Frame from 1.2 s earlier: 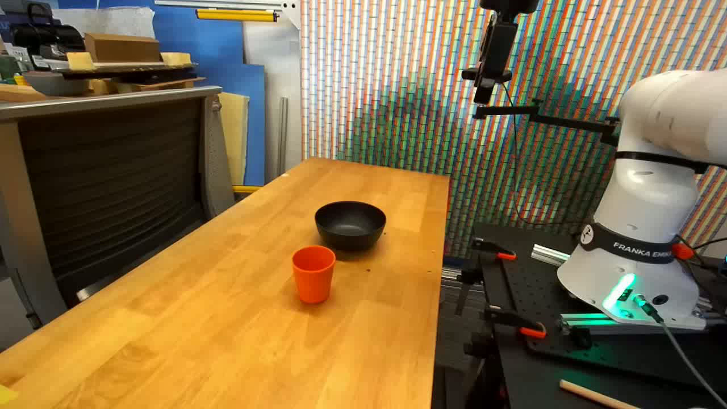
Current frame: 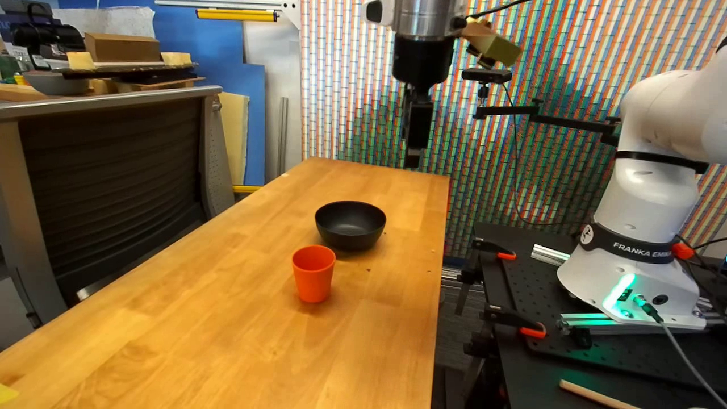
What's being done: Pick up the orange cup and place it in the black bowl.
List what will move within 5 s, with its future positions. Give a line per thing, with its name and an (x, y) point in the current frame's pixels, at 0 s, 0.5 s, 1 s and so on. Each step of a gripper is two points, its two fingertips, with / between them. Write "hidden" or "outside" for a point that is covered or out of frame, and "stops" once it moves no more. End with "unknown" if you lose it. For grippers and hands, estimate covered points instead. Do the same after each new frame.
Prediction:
orange cup: (314, 274) (314, 274) (311, 273) (308, 272) (305, 271) (328, 233) (360, 183) (358, 192) (347, 213) (346, 220) (348, 220)
gripper: (407, 138)/(410, 165) (351, 177)/(348, 207) (307, 227)/(298, 258) (307, 252)/(298, 274) (311, 262)/(309, 266) (336, 219)/(335, 220) (370, 175)/(369, 176) (370, 184)/(369, 185) (358, 205)/(357, 206) (355, 216)/(346, 223) (356, 184)/(335, 203)

